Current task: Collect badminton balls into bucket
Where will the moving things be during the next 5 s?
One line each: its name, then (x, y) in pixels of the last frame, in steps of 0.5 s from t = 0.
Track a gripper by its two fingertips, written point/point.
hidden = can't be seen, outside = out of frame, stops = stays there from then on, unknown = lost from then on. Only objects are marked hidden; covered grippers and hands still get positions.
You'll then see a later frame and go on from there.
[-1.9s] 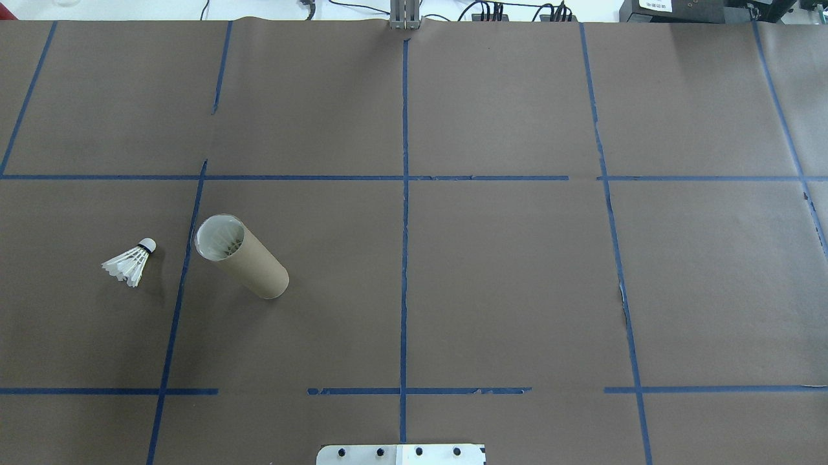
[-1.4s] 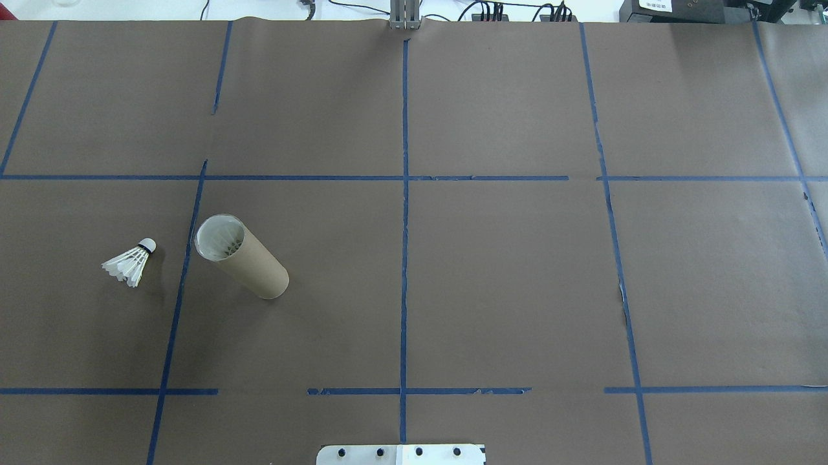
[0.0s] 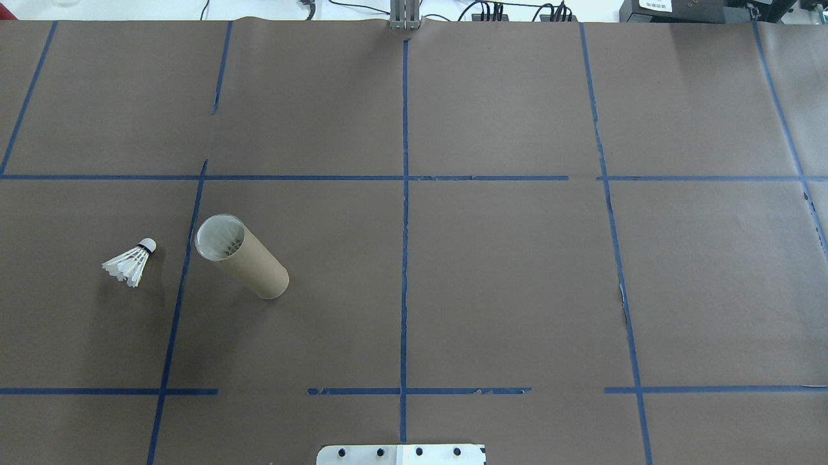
black two-finger gripper: outside (38, 187)/(0, 227) (78, 208)/(50, 250) (112, 227)/(92, 272) (117, 234)/(103, 280) (122, 236)/(111, 278) (131, 238)/(121, 273) (134, 241)/(120, 270) (133, 248)/(118, 265) (133, 250)/(119, 259) (132, 248)/(118, 257)

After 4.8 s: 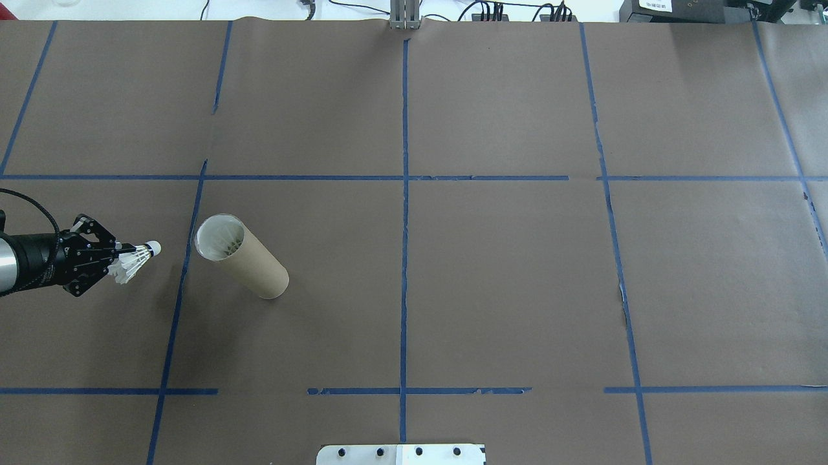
white badminton shuttlecock: (132, 261) (122, 262) (95, 258) (96, 240) (130, 228) (157, 233) (178, 227) (198, 226) (213, 231) (218, 234) (219, 235)
black two-finger gripper: (135, 248)/(120, 257) (128, 249)/(116, 256) (106, 246)/(95, 251) (115, 229)/(104, 232) (157, 219)/(146, 221) (188, 225)/(178, 225) (207, 221)/(197, 222) (222, 222)/(211, 223) (229, 228)/(218, 229) (251, 223)/(189, 232) (246, 217)/(162, 234)

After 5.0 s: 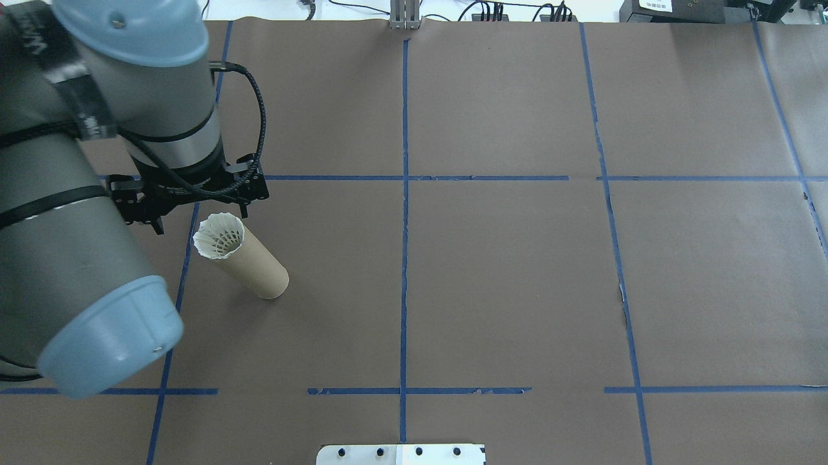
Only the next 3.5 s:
black two-finger gripper: (245, 217)/(160, 234) (153, 146)/(62, 146) outside outside outside outside outside outside

